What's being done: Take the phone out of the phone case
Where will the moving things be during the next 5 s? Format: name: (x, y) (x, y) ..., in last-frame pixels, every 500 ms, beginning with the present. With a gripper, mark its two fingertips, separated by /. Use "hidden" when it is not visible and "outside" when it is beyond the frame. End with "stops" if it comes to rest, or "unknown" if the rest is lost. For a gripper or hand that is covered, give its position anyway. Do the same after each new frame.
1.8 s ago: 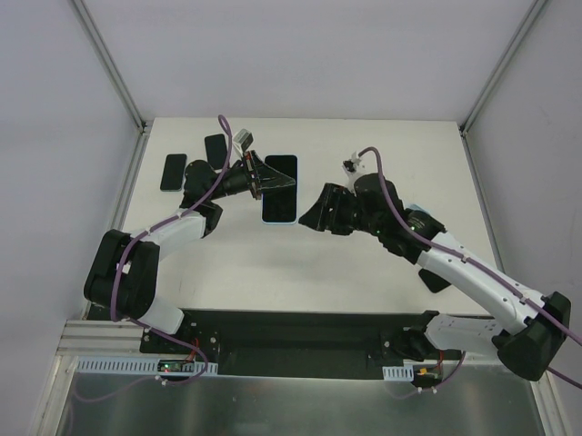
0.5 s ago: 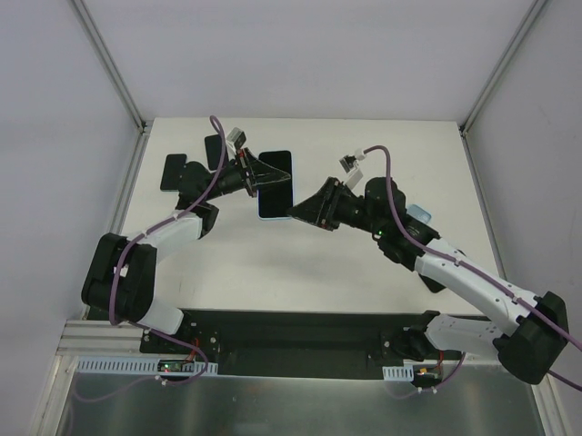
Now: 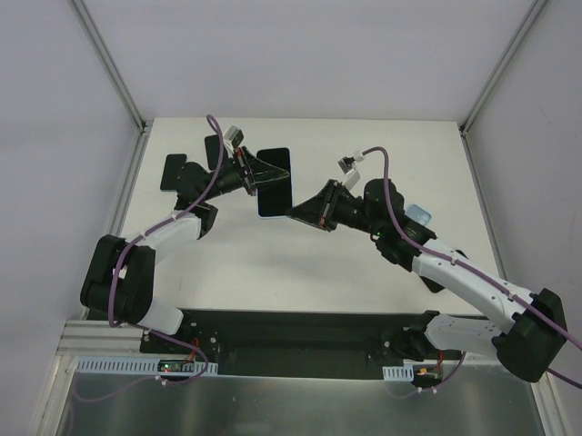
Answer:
gold phone with black screen: (275, 183) (272, 183) (270, 188) (268, 191) (269, 193) (272, 190) (271, 182) (270, 179) (265, 174) (252, 170) (246, 171)
light blue phone case: (275, 183) (273, 183) (271, 189) (269, 192) (270, 194) (272, 191) (271, 182) (270, 179) (265, 174) (252, 171) (247, 172)
robot's left gripper: (289, 174)/(288, 173) (286, 173)/(285, 171) (284, 179)/(283, 177) (284, 181)/(283, 179) (285, 184)/(284, 181) (285, 183)/(285, 181) (282, 168)/(282, 167) (283, 168)/(282, 166) (279, 164)/(278, 162) (263, 155)/(261, 153) (260, 157)/(258, 155)
robot's right gripper: (287, 213)/(288, 213) (286, 213)/(286, 213) (287, 218)/(287, 218) (285, 223)/(285, 222) (283, 224)/(283, 223) (294, 207)/(302, 204) (299, 197)/(301, 201) (291, 198)/(291, 200) (286, 200)/(286, 201) (272, 194)/(272, 193) (267, 196)/(267, 196)

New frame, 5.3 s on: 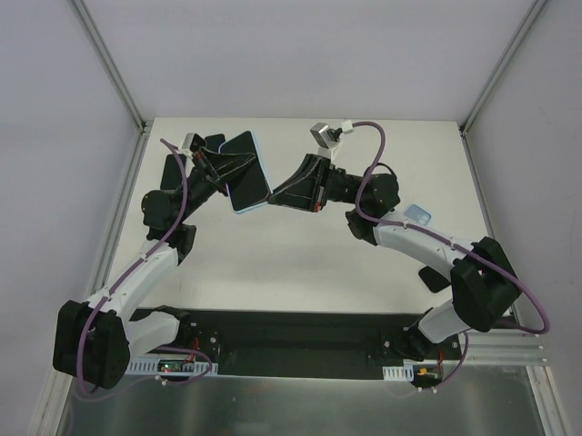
gold phone with black screen: (245, 172) (247, 168) (247, 164) (249, 161) (251, 160) (253, 158) (260, 167) (272, 185) (302, 200) (315, 216) (320, 232)
light blue phone case: (246, 173) (248, 169) (248, 165) (249, 163) (251, 161) (254, 160) (261, 169) (274, 186) (304, 201) (318, 217) (323, 233)
robot's left gripper: (259, 158)/(257, 156) (260, 157)/(258, 155) (258, 152)/(257, 150) (260, 149)/(259, 147) (264, 152)/(263, 150) (267, 148)/(266, 146) (278, 165)/(274, 157) (285, 189)/(282, 171) (271, 202)/(274, 190) (279, 224)/(290, 210) (279, 247)/(296, 237)
robot's right gripper: (266, 198)/(266, 197) (269, 192)/(269, 192) (272, 181)/(271, 181) (271, 176)/(273, 178) (264, 178)/(268, 181) (254, 178)/(256, 180) (262, 191)/(262, 191) (271, 203)/(272, 203) (305, 208)/(306, 208) (326, 230)/(328, 231) (327, 242)/(329, 242)

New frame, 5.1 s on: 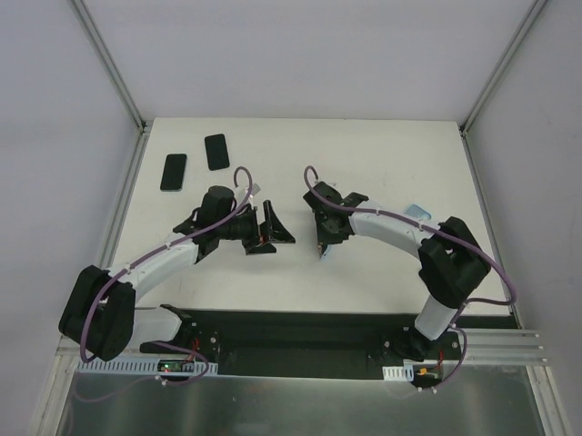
gold phone with black screen: (321, 234) (310, 229) (309, 228) (309, 227) (308, 226) (307, 226) (304, 225) (299, 226) (294, 228) (287, 222) (272, 218)
light blue phone case: (324, 235) (314, 230) (313, 229) (313, 228) (312, 227) (311, 227) (309, 226) (307, 228) (313, 232) (334, 234) (354, 217)
robot's left gripper: (278, 249)/(295, 239) (283, 260)/(302, 257) (292, 254)/(312, 254) (297, 245)/(313, 246) (295, 242)/(310, 244) (301, 241)/(308, 243) (297, 238)/(303, 239) (296, 238)/(298, 239) (286, 243)/(287, 243) (277, 229)/(278, 230) (261, 222)/(262, 222)
robot's right gripper: (326, 242)/(328, 242) (316, 243)/(318, 243) (313, 242)/(314, 242) (312, 242)/(314, 242) (310, 241)/(312, 241) (310, 241)/(311, 241) (305, 239)/(307, 239) (303, 239)/(305, 239) (312, 250)/(314, 250) (338, 264)/(340, 264) (352, 234)/(353, 234)

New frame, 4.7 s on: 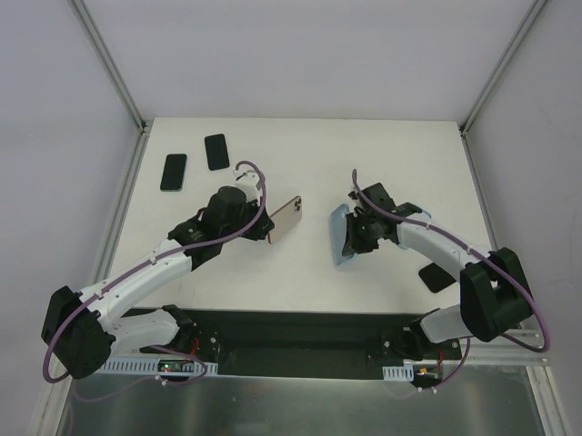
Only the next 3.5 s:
gold phone with black screen: (285, 219) (271, 218) hidden hidden (255, 158) stops
light blue phone case: (343, 235) (360, 210) (373, 199) stops
robot's left gripper: (272, 223)/(273, 223) (247, 221)/(249, 221) (223, 216)/(224, 216) (227, 183)/(228, 183) (255, 164)/(256, 164) (259, 155)/(265, 160) (255, 167)/(265, 173) (237, 192)/(251, 195)
robot's right gripper: (345, 253)/(346, 253) (357, 219)/(359, 220) (362, 198)/(383, 213) (376, 198)/(401, 212) (382, 214)/(408, 227) (382, 218)/(409, 232) (385, 221)/(413, 234) (403, 230)/(434, 242)

